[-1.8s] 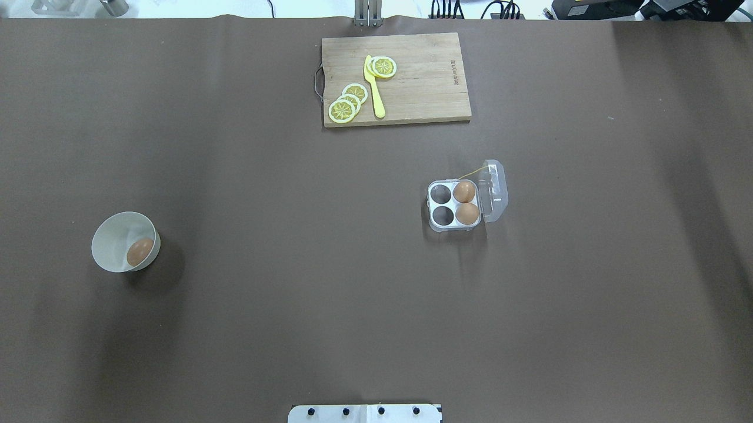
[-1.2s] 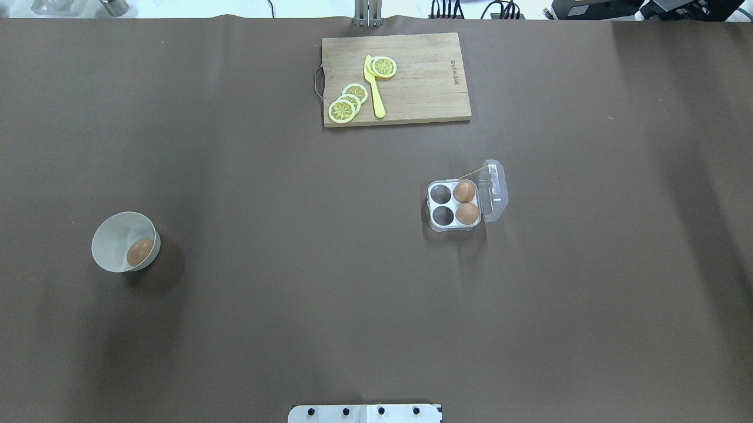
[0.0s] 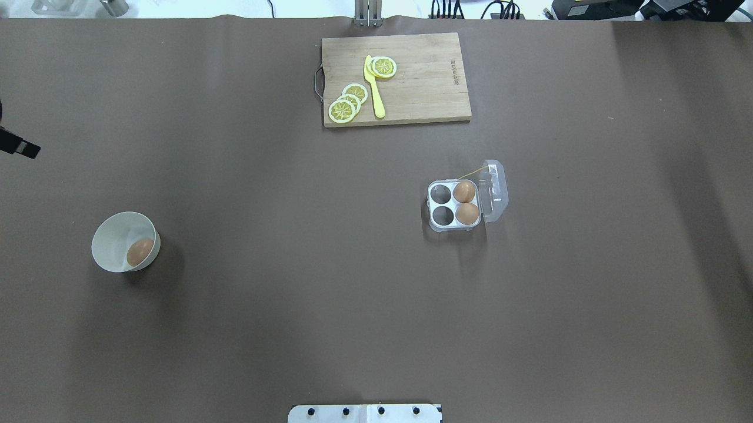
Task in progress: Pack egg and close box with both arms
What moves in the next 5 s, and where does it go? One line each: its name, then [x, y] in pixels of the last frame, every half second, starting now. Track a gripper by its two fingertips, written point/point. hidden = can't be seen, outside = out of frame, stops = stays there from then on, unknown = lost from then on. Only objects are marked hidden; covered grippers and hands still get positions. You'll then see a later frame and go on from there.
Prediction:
brown egg: [140, 251] [140, 251] [140, 251] [140, 251] [140, 251] [140, 251] [129, 244] [123, 240] [130, 242] [136, 242] [157, 201]
robot's left gripper: [4, 135]/[37, 154] [73, 166]/[101, 187] [102, 190]/[127, 210] [107, 205]/[131, 225] [111, 216]/[134, 236] [116, 231]/[138, 251] [117, 235]/[138, 255] [120, 235]/[141, 254] [128, 238]/[140, 250] [135, 237]/[147, 249] [146, 202]/[159, 212]

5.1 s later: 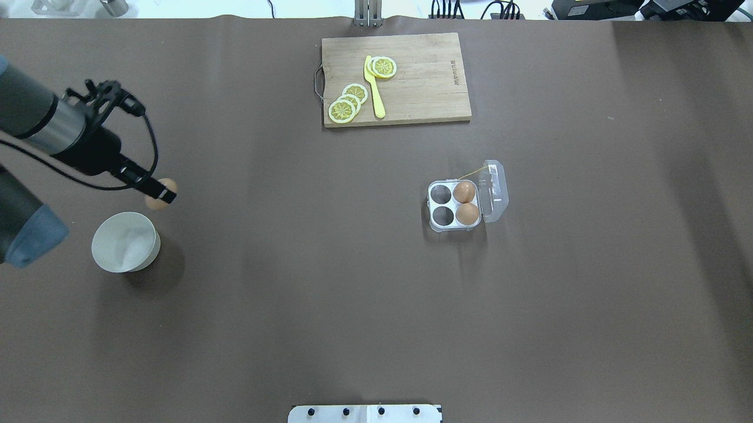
brown egg: [161, 194] [254, 185] [348, 177] [402, 177] [420, 185] [438, 193] [441, 203] [443, 214] stops
robot's left gripper: [160, 190]/[173, 200] [253, 139]/[271, 145] [348, 156]/[368, 162] [412, 171]/[432, 178] [434, 179]/[454, 187] [433, 187]/[452, 195] [434, 189]/[454, 198] [424, 183]/[465, 198] [373, 163]/[416, 174] [249, 122]/[289, 132] [105, 101]/[145, 113]
robot's right gripper: outside outside outside outside outside outside outside outside outside [742, 132]/outside [654, 126]/[682, 114]

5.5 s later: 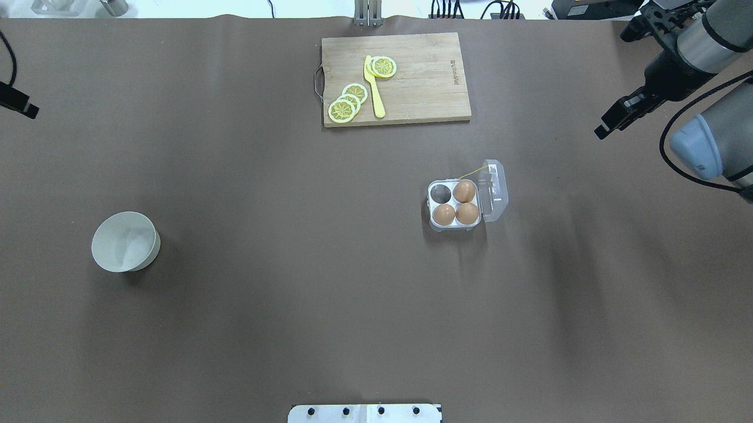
robot's left gripper: outside/[35, 115] outside outside outside outside outside outside stops
robot's right gripper: [599, 135]/[619, 127] [578, 149]/[594, 143] [550, 168]/[560, 166] [512, 176]/[521, 175] [497, 176]/[502, 175] [489, 171]/[489, 171] [469, 161]/[469, 161] [501, 120]/[507, 120] [573, 92]/[597, 91] [672, 97]/[709, 90] outside

